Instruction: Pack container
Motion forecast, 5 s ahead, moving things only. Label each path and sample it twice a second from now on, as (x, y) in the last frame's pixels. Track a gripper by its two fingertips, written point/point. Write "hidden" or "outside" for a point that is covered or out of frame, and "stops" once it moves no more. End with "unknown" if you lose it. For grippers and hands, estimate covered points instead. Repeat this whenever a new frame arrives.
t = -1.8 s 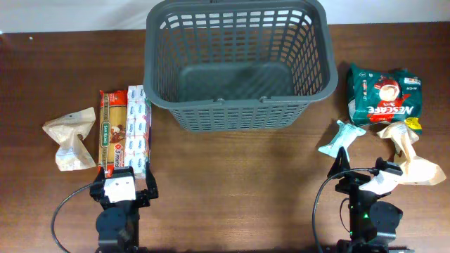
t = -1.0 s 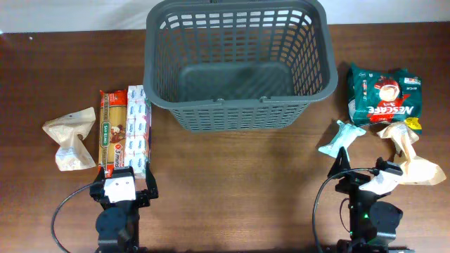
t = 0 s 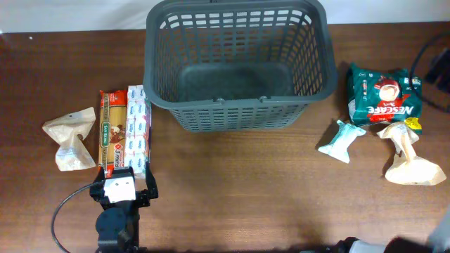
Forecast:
green Nescafe coffee bag: (385, 96) (385, 96) (384, 96) (385, 96) (401, 73) (365, 38) (274, 45) (250, 79) (258, 78) stops
robot's right gripper: (433, 62)/outside (366, 78)/(401, 87) (352, 84)/(385, 90) (366, 93)/(367, 93) (407, 53)/(407, 53) outside (257, 32)/(257, 32) (248, 81)/(248, 81) (247, 54)/(281, 34) outside (399, 139)/(438, 147)

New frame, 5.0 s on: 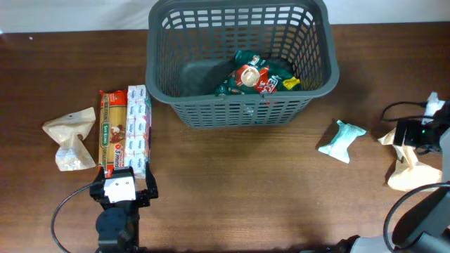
beige paper pouch: (413, 162) (411, 161) (359, 115) (306, 69) (255, 40) (212, 74) (205, 78) stops
small teal packet: (342, 141) (342, 141) (342, 141) (342, 141) (342, 141) (342, 141) (342, 141) (342, 141) (342, 141) (340, 141) (345, 86)
robot's right gripper: (399, 139)/(438, 147) (391, 157)/(418, 160) (415, 131)/(415, 131) outside (240, 31)/(240, 31) (203, 76)/(216, 57) (280, 16)/outside (409, 49)/(442, 57) (334, 116)/(356, 129) (339, 141)/(341, 143) (376, 78)/(377, 79)

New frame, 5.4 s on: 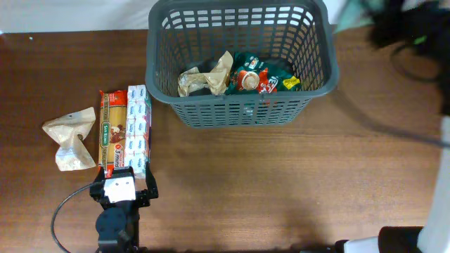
small teal packet: (353, 13) (240, 57) (242, 68) (244, 71) stops
pocket tissue multipack: (138, 131) (138, 131) (138, 131) (138, 131) (138, 131) (138, 131) (138, 131) (139, 131) (146, 112) (161, 62) (176, 13)
robot's left gripper: (107, 169)/(145, 164) (107, 169)/(145, 164) (107, 169)/(145, 164) (107, 169)/(145, 164) (107, 168)/(145, 163) (105, 163)/(144, 156) (98, 104)/(134, 102) (127, 131)/(155, 128) (139, 135)/(142, 135) (93, 45)/(98, 45) outside/(193, 0)
robot's right gripper: outside (244, 56)/(245, 55) (244, 76)/(258, 61) outside (421, 53)/outside (403, 75)/(431, 98) stops

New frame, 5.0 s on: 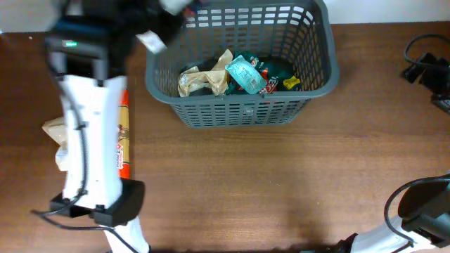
pocket tissue multipack: (176, 13) (238, 56) (224, 53) (221, 48) stops
orange spaghetti packet: (113, 138) (113, 138) (113, 138) (113, 138) (113, 138) (113, 138) (113, 138) (96, 100) (158, 39) (226, 42) (230, 72)
robot's left gripper: outside/(193, 0) (228, 58)/(228, 63) (222, 47)/(223, 59) outside/(214, 32) (28, 48)/(79, 63) (95, 134)/(125, 132) (112, 139)/(121, 138) (109, 115)/(111, 114) outside (239, 44)/(239, 46) (233, 59)/(236, 74)

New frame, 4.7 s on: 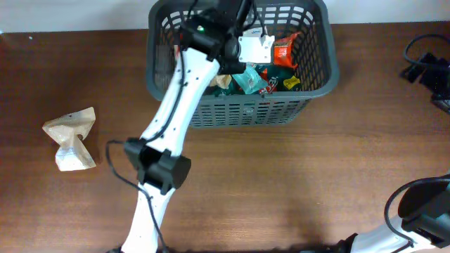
orange spaghetti packet: (236, 55) (227, 83) stops
beige paper pouch: (71, 139) (71, 139) (71, 139) (71, 139) (72, 139) (86, 90) (104, 30) (224, 15) (262, 47) (266, 74) (253, 81)
robot's left gripper: (238, 54)/(238, 56) (225, 39)/(236, 72) outside/(113, 9) (48, 132)/(85, 126) (61, 151)/(93, 141) (83, 154)/(85, 153) (60, 24)/(61, 24) (217, 20)/(218, 22) (235, 63)/(235, 65) (240, 49)/(246, 84) outside/(158, 19)

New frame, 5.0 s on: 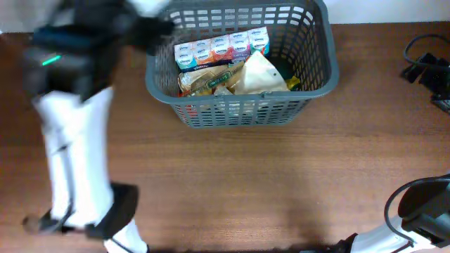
robot's left gripper: outside/(158, 19) (43, 24)/(91, 33) (38, 55)/(82, 56) (38, 55)/(82, 56) (38, 55)/(82, 56) (38, 55)/(82, 56) (38, 55)/(82, 56) (36, 58)/(81, 58) (57, 102)/(108, 107) (108, 136)/(151, 145) (124, 156)/(162, 164)
robot's right gripper: (402, 75)/(430, 98) (402, 75)/(430, 98) (403, 74)/(431, 98) (386, 75)/(433, 84) (371, 146)/(418, 155) (327, 168)/(361, 174) stops

